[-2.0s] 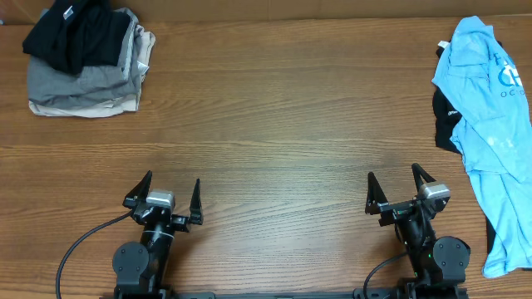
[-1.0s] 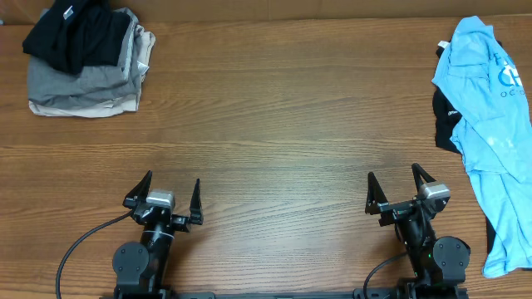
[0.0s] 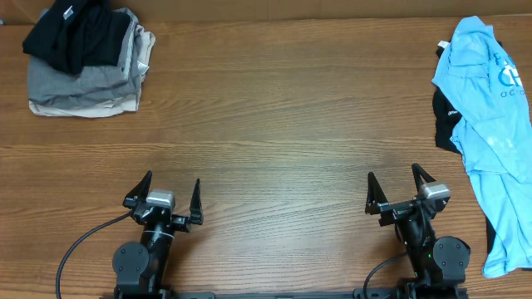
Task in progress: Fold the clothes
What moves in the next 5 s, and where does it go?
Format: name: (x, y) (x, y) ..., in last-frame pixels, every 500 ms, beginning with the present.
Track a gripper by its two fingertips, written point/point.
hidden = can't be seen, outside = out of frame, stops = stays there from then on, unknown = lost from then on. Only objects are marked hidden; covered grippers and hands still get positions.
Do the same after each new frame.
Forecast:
robot's left gripper: (152, 173)/(197, 180) (152, 173)/(197, 180) (152, 173)/(197, 180) (152, 173)/(197, 180) (150, 165)/(198, 176) (143, 102)/(194, 115) (169, 77)/(210, 88) (183, 89)/(219, 96) (189, 87)/(223, 95) stops
robot's right gripper: (371, 173)/(413, 165) (371, 173)/(413, 165) (371, 173)/(413, 165) (373, 171)/(415, 163) (370, 175)/(415, 159) (393, 122)/(444, 109) (384, 44)/(429, 43) (441, 65)/(479, 76) (428, 78)/(459, 85) (438, 83)/(449, 85) (447, 78)/(452, 80)

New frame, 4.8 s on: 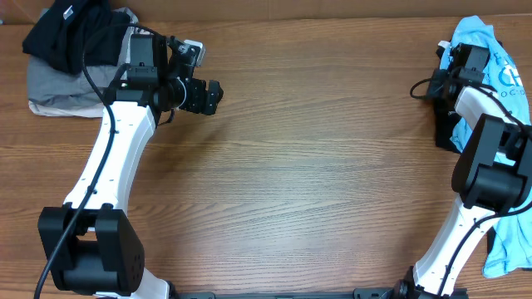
light blue T-shirt: (494, 137) (494, 137) (494, 137) (494, 137) (494, 137) (495, 137) (495, 139) (495, 140) (467, 133) (422, 141) (377, 162)
robot's left gripper: (186, 85)/(220, 93) (187, 85)/(220, 93) (187, 84)/(220, 92) (188, 84)/(219, 92) (187, 82)/(219, 90) (187, 76)/(218, 84) (187, 75)/(218, 83) (187, 75)/(218, 83) (170, 26)/(203, 35) (127, 11)/(171, 20) (89, 11)/(140, 16)
robot's right gripper: (444, 82)/(450, 83) (450, 73)/(452, 74) (438, 70)/(456, 74) (428, 76)/(448, 80) (439, 81)/(444, 82) (446, 78)/(447, 78) (447, 73)/(448, 74) (445, 74)/(445, 74) (421, 27)/(421, 27) (286, 69)/(286, 69) (217, 102)/(217, 102)

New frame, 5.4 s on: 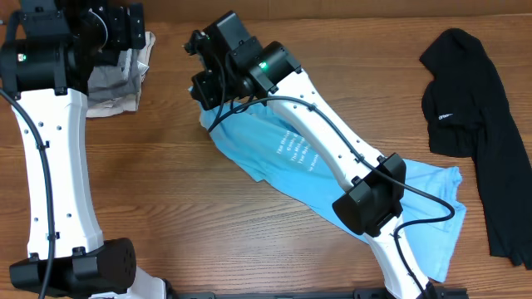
light blue T-shirt: (341, 179) (331, 175) stops
robot's left gripper: (85, 12)/(138, 16) (83, 12)/(138, 16) (82, 13)/(141, 20) (111, 75)/(165, 79) (166, 114)/(211, 122) (215, 90)/(252, 103) (242, 40)/(277, 56) (244, 46)/(276, 62) (248, 67)/(277, 81) (260, 76)/(284, 92) (274, 87)/(281, 92)
robot's right gripper: (193, 94)/(194, 94) (187, 94)/(202, 87) (250, 50)/(285, 42) (324, 97)/(376, 87) (333, 139)/(384, 140) (336, 156)/(376, 170) (358, 169)/(395, 192) (354, 172)/(389, 194) stops

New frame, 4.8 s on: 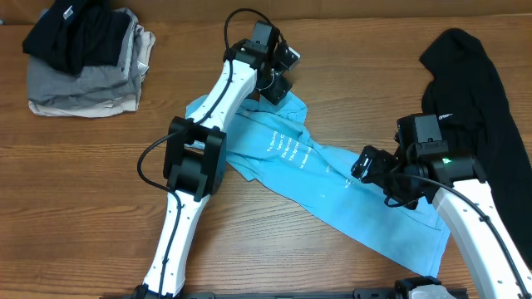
light blue T-shirt: (329, 173) (329, 173) (307, 151) (286, 128) stops
robot's left gripper: (267, 80)/(284, 94) (273, 90)/(273, 90) (231, 13)/(232, 13) outside outside stops
robot's right gripper: (353, 170)/(389, 190) (354, 166)/(389, 186) (351, 158)/(385, 173) (354, 161)/(386, 174) (369, 175)/(400, 190) (376, 171)/(400, 184) (379, 169)/(397, 181) (376, 173)/(398, 187) (376, 173)/(399, 187) (374, 172)/(396, 187) (369, 172)/(392, 185)

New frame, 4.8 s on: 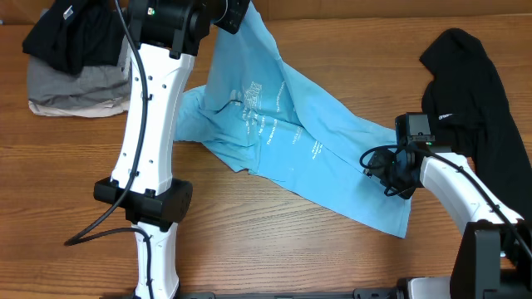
robot's right gripper: (369, 172)/(392, 186) (369, 166)/(391, 180) (372, 171)/(395, 185) (372, 174)/(393, 187) (375, 176)/(388, 184) (376, 177)/(388, 183) (378, 181)/(386, 186) (382, 183)/(382, 184) (380, 177)/(387, 181) (383, 175)/(385, 177) (386, 177)/(386, 177)

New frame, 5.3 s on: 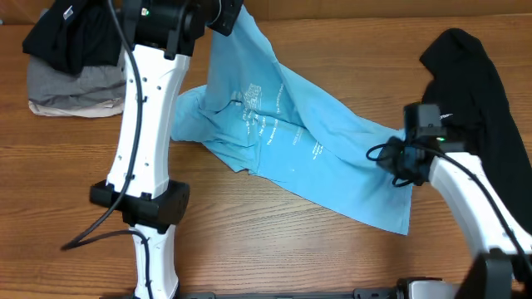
light blue T-shirt: (287, 131) (273, 125) (242, 126) (208, 174) (191, 278) (243, 193) (268, 140) (267, 143) (266, 146) stops
robot's left gripper: outside outside outside outside outside (52, 33)/(52, 33) outside outside (155, 47)/(155, 47) (149, 76)/(150, 76) (147, 89)/(171, 89)
robot's right gripper: (391, 163)/(391, 163) (411, 142)/(412, 142) (457, 139)/(457, 139) outside outside (490, 98)/(490, 98) (413, 40)/(413, 40) (411, 41)/(411, 41) (414, 83)/(414, 83) (405, 105)/(405, 105) (392, 119)/(405, 125)

